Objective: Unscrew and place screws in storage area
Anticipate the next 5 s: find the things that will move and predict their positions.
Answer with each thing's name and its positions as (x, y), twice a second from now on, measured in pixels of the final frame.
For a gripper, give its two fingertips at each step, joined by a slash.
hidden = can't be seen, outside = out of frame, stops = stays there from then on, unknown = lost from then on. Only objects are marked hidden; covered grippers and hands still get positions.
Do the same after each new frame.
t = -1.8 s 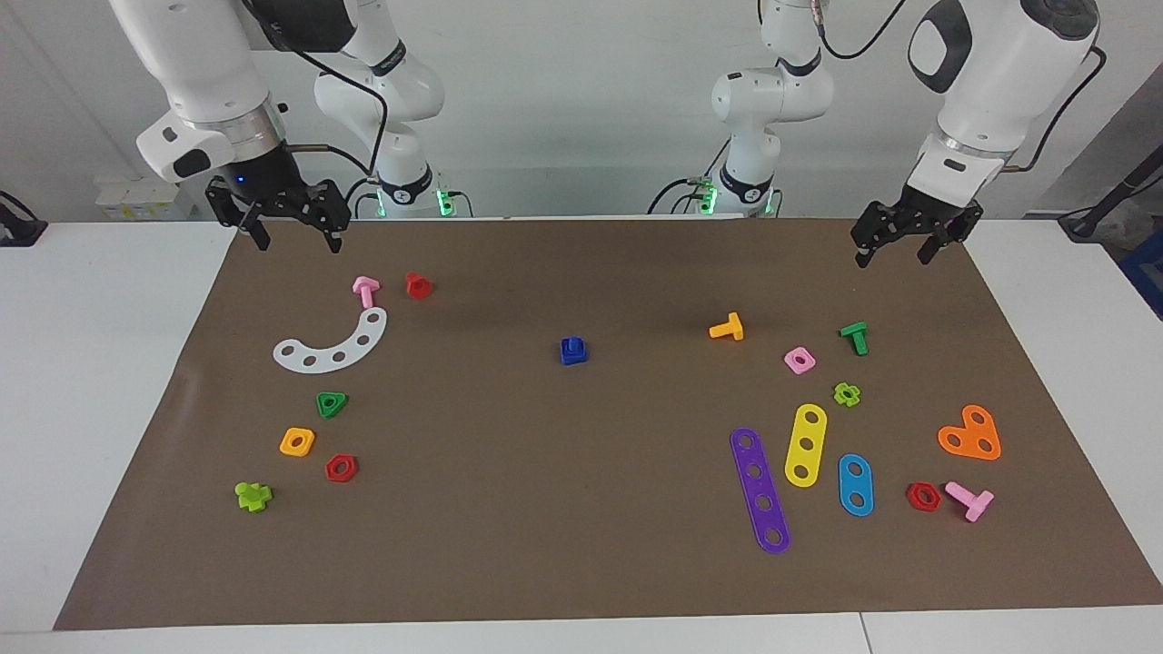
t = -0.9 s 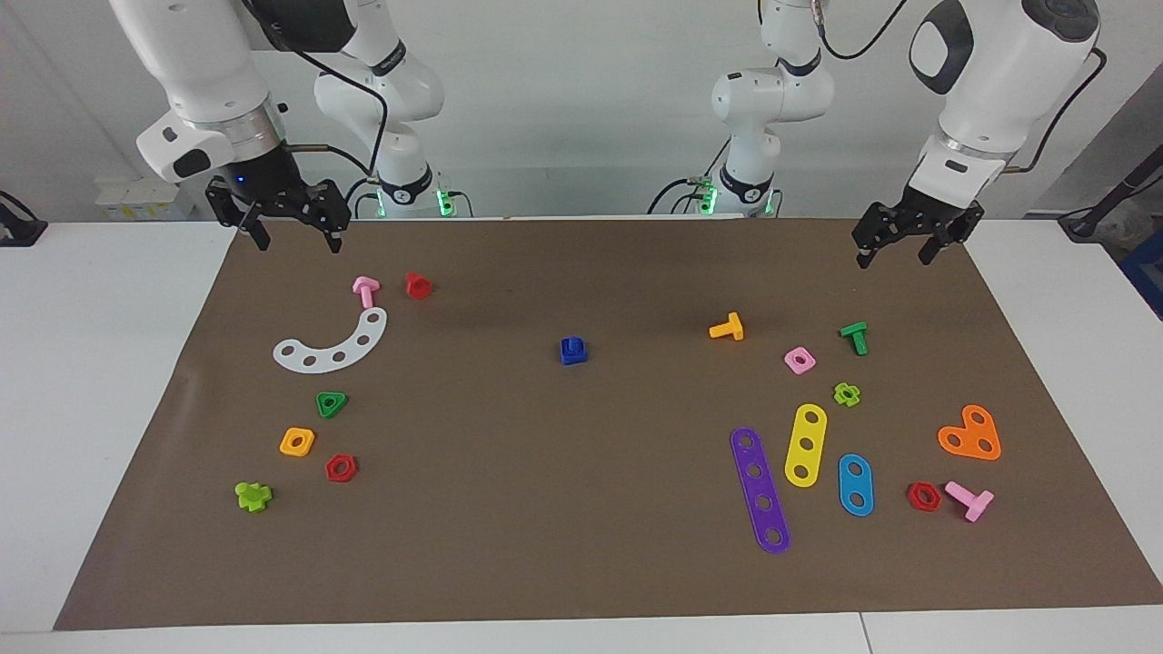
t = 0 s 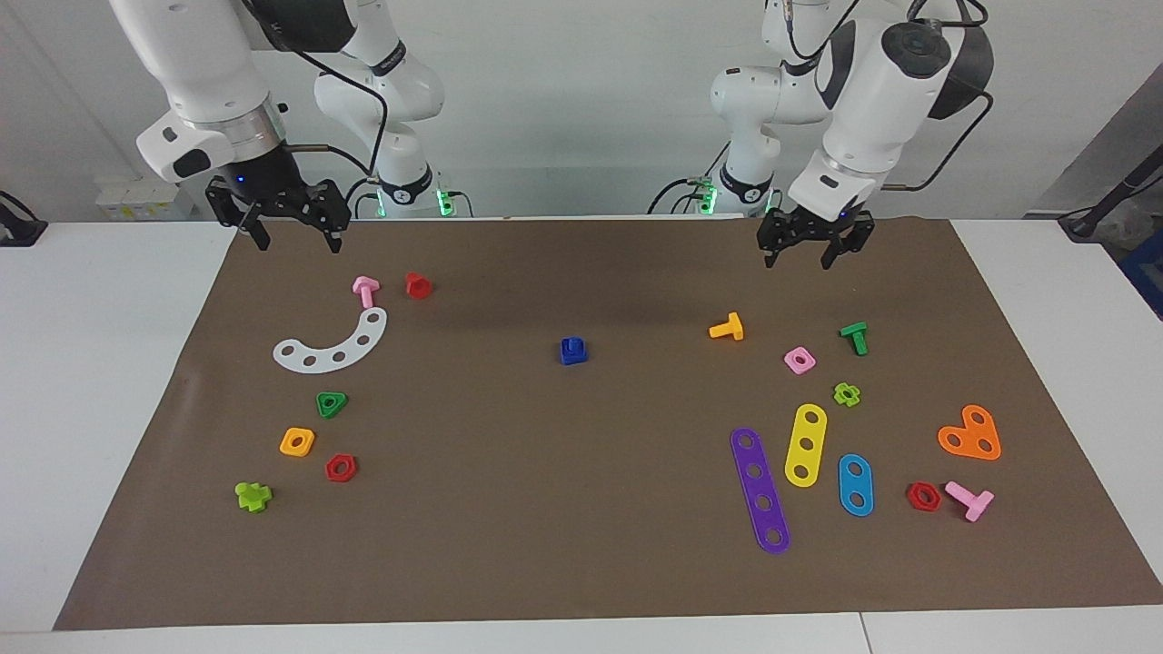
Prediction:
blue square nut: (572, 347) (572, 347) (572, 347) (572, 347) (572, 347) (572, 347) (574, 347) (577, 346) (580, 342) (597, 338) (672, 354)
robot's left gripper: (756, 265)/(808, 265) (657, 293)/(704, 289) (605, 319)/(650, 314) (572, 343)/(614, 338) (554, 357)/(595, 354) (556, 358)/(593, 356) (559, 356)/(594, 356) (566, 357)/(588, 357) (567, 355)/(590, 354) (582, 350)/(606, 347) (665, 365)/(688, 359)

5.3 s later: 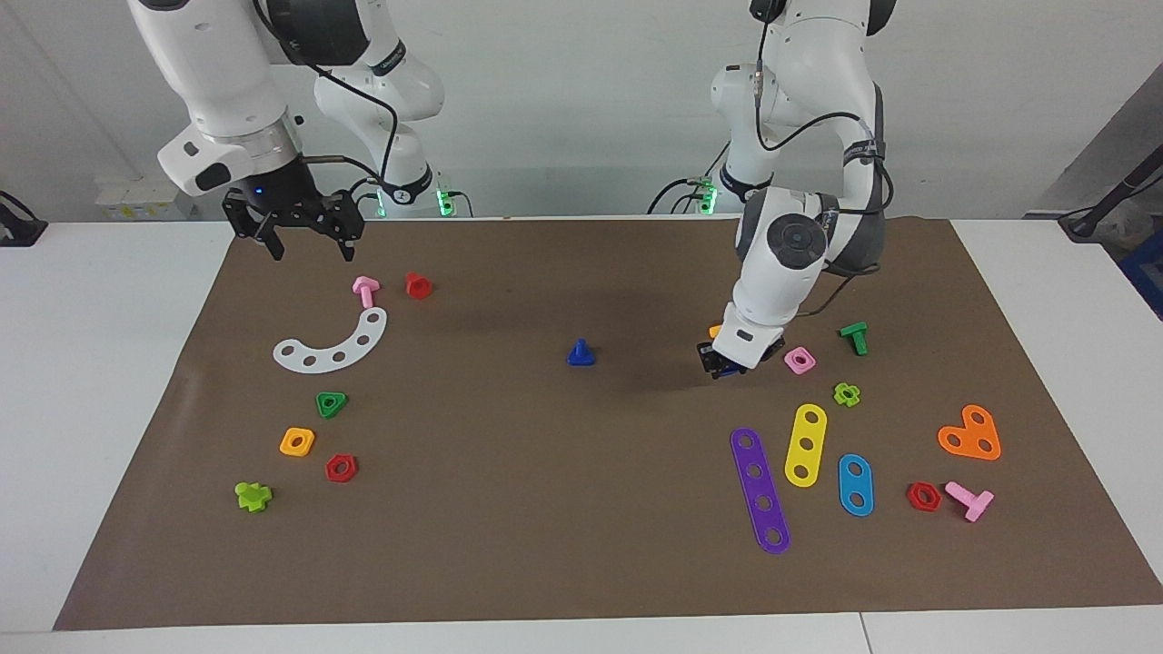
blue screw: (580, 352) (580, 352) (580, 352) (580, 352) (580, 352) (580, 352) (580, 352) (580, 352) (571, 358) (530, 376) (431, 400)
robot's left gripper: (716, 374)/(739, 369) (731, 378)/(753, 376) (719, 373)/(765, 369) (749, 340)/(798, 338) (814, 308)/(863, 306) (841, 267)/(893, 263) (853, 234)/(909, 231) (860, 228)/(918, 225) stops
robot's right gripper: (280, 254)/(346, 255) (364, 280)/(425, 281) (447, 290)/(503, 289) (518, 323)/(569, 321) (551, 335)/(598, 332) (561, 344)/(604, 340) (562, 348)/(603, 344) (563, 351)/(600, 347) (575, 353)/(586, 352) (532, 372)/(542, 372) (421, 398)/(432, 398)

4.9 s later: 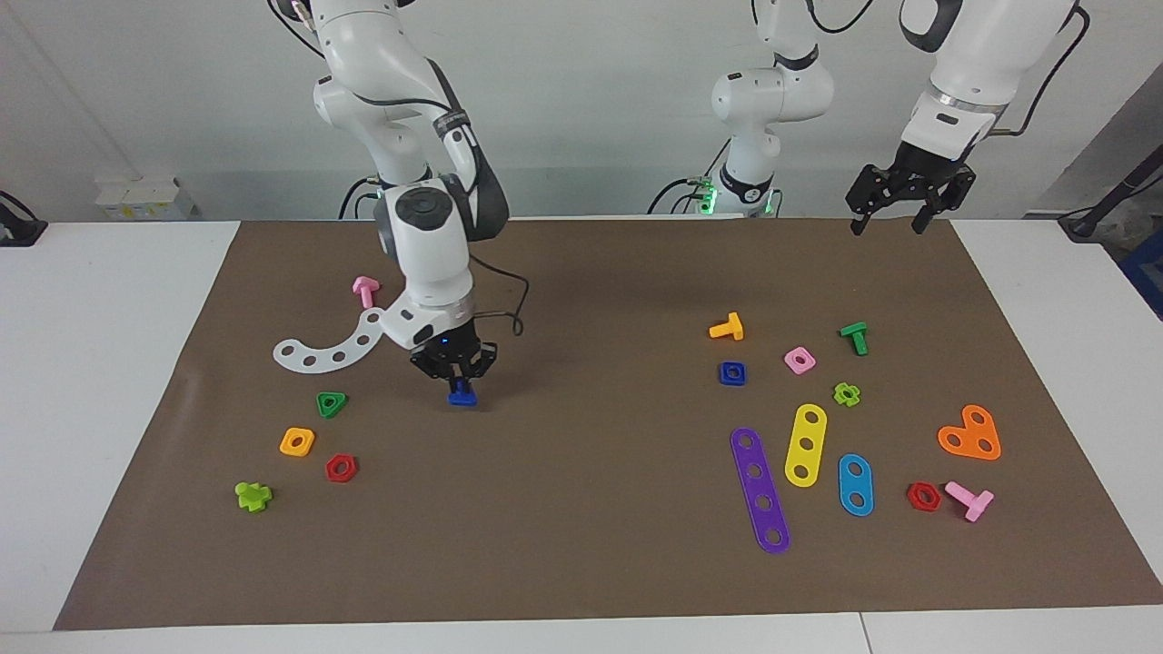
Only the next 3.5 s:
blue screw: (462, 392) (396, 407) stops
robot's left gripper: (861, 230)/(918, 228) (871, 240)/(929, 238) (873, 254)/(931, 252) stops
robot's right gripper: (455, 390)/(465, 390) (373, 406)/(384, 406) (380, 404)/(394, 403) (356, 399)/(409, 395) (330, 342)/(390, 341) (289, 266)/(356, 266) (258, 241)/(326, 245) (272, 245)/(339, 248)

